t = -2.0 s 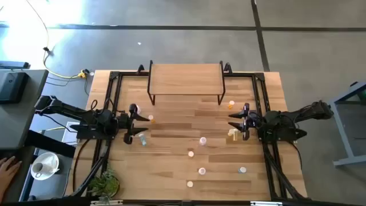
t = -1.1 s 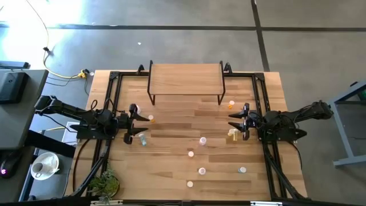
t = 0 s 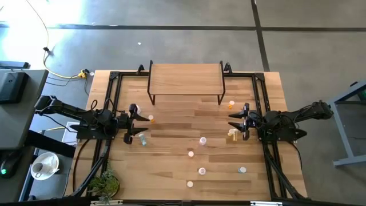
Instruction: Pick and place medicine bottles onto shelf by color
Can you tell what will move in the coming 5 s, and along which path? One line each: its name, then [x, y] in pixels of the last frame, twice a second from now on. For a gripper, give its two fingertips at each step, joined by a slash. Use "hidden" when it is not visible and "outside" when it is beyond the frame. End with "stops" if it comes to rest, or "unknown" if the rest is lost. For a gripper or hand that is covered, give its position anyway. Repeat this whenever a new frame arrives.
robot's left gripper: [150, 121]/[149, 129] [150, 121]/[149, 129] [150, 121]/[149, 129] [150, 121]/[149, 129] [150, 121]/[149, 129] [150, 120]/[149, 127] [150, 120]/[149, 127] [150, 118]/[150, 125] [149, 116]/[149, 123] stops
robot's right gripper: [228, 122]/[228, 116] [228, 122]/[228, 116] [228, 122]/[228, 116] [228, 122]/[228, 116] [228, 122]/[228, 116] [230, 119]/[230, 113] [231, 115]/[232, 107] [220, 121]/[221, 112] [209, 132]/[210, 123] [201, 141]/[201, 133] [202, 143]/[202, 135]

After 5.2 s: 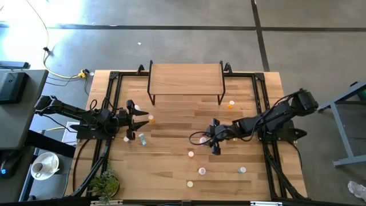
white medicine bottle: [203, 141] [203, 141] [200, 137] [195, 108] [200, 76] [210, 54] [212, 59] [210, 66] [210, 70] stops
robot's right gripper: [202, 144]/[203, 136] [202, 143]/[202, 137] [199, 138]/[199, 133] [193, 107]/[195, 103] [197, 76]/[200, 72] [208, 53]/[212, 50] [212, 60]/[215, 57] [206, 68]/[209, 66] [207, 70]/[210, 68] [208, 70]/[213, 66] [211, 67]/[216, 62]

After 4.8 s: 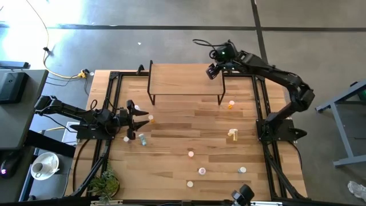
robot's right gripper: [209, 67]/[215, 62] [209, 74]/[214, 68] [209, 78]/[214, 71] stops

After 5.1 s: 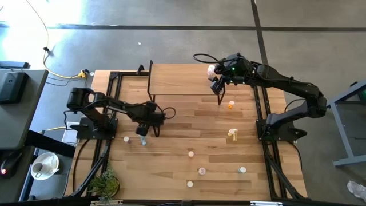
orange bottle with white cap: hidden hidden hidden hidden [185, 101] [185, 94] [185, 94] [185, 92] [185, 92] [186, 90] [188, 73]
robot's left gripper: [150, 115]/[148, 121] [149, 117]/[147, 122] [151, 121]/[151, 123] [175, 116]/[175, 119] [186, 98]/[186, 101] [186, 94]/[186, 97] [187, 93]/[187, 97] [187, 92]/[187, 95] [187, 91]/[188, 96] [184, 87]/[186, 94] [170, 83]/[173, 90]
robot's right gripper: [209, 78]/[214, 72] [209, 78]/[214, 72] [208, 80]/[212, 73] [205, 93]/[206, 85] [197, 98]/[197, 88] [186, 98]/[186, 89] [184, 97]/[185, 88] [185, 94]/[185, 88] [185, 94]/[185, 90] [185, 93]/[186, 88] [186, 75]/[187, 71]

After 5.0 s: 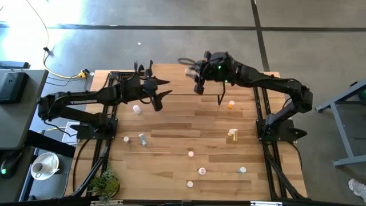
orange bottle with white cap: [188, 72] [192, 48] [183, 55] [174, 62] [174, 67] [175, 70] stops
robot's left gripper: [170, 82]/[172, 90] [167, 87]/[169, 94] [165, 89]/[168, 96] [160, 84]/[163, 90] [160, 85]/[163, 91] [160, 85]/[163, 91] [160, 85]/[163, 91] [159, 86]/[162, 93] [157, 93]/[160, 99] [155, 108]/[157, 114] [139, 119]/[141, 125]
robot's right gripper: [186, 73]/[188, 69] [192, 49]/[193, 45] [183, 52]/[185, 48] [173, 63]/[175, 60] [174, 69]/[175, 66] [174, 70]/[176, 67] [175, 70]/[176, 66] [175, 68]/[177, 62] [180, 66]/[182, 60] [185, 63]/[188, 57] [186, 64]/[189, 58]

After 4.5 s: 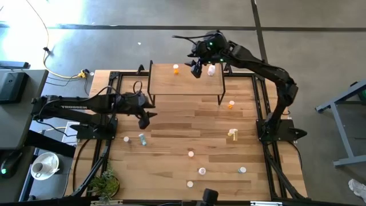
robot's left gripper: [155, 108]/[157, 114] [139, 119]/[141, 125] [133, 127]/[136, 132] [128, 132]/[132, 137] [127, 135]/[131, 140] [124, 136]/[129, 141] [123, 136]/[128, 141] [124, 136]/[128, 140] [125, 137]/[127, 140] [132, 129]/[134, 132] [142, 102]/[144, 105]

